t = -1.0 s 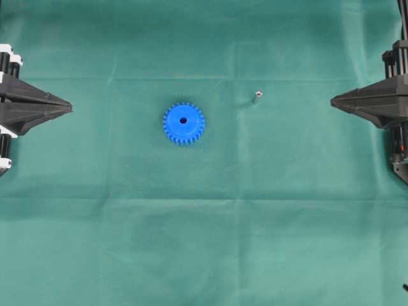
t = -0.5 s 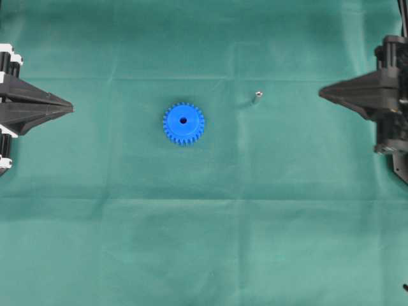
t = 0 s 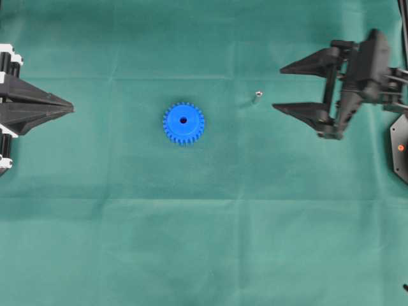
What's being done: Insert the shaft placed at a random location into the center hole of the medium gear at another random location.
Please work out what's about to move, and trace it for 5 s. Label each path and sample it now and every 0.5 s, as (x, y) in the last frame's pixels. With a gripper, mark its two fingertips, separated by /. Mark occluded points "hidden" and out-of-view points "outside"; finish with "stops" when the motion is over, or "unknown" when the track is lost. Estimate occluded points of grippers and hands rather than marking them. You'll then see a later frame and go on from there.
small metal shaft: (258, 98) (258, 98) (257, 97) (256, 96) (256, 85) (256, 82) (228, 93) (186, 107) (183, 110) (182, 115) (182, 117)
robot's left gripper: (55, 95)/(54, 99) (56, 96)/(56, 101) (58, 97)/(57, 102) (59, 98)/(59, 103) stops
robot's right gripper: (272, 105)/(279, 66) (255, 105)/(264, 71) (250, 106)/(258, 74) (253, 95)/(254, 89) (251, 82)/(252, 77) (251, 80)/(252, 74) (221, 91)/(222, 85) (176, 107)/(176, 101) (175, 108)/(176, 102) (175, 114)/(176, 108) (176, 117)/(177, 111)

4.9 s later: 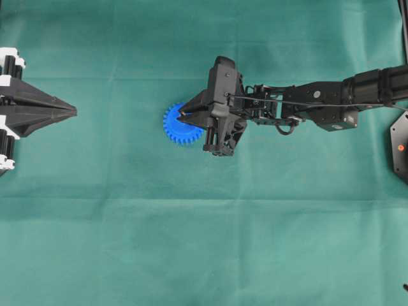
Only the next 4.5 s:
robot's right gripper: (175, 116)/(176, 110) (176, 117)/(176, 112) (176, 121)/(177, 110) (173, 133)/(177, 99) (171, 120)/(176, 82) (202, 124)/(207, 86) (247, 127)/(250, 88) (255, 127)/(259, 88) stops

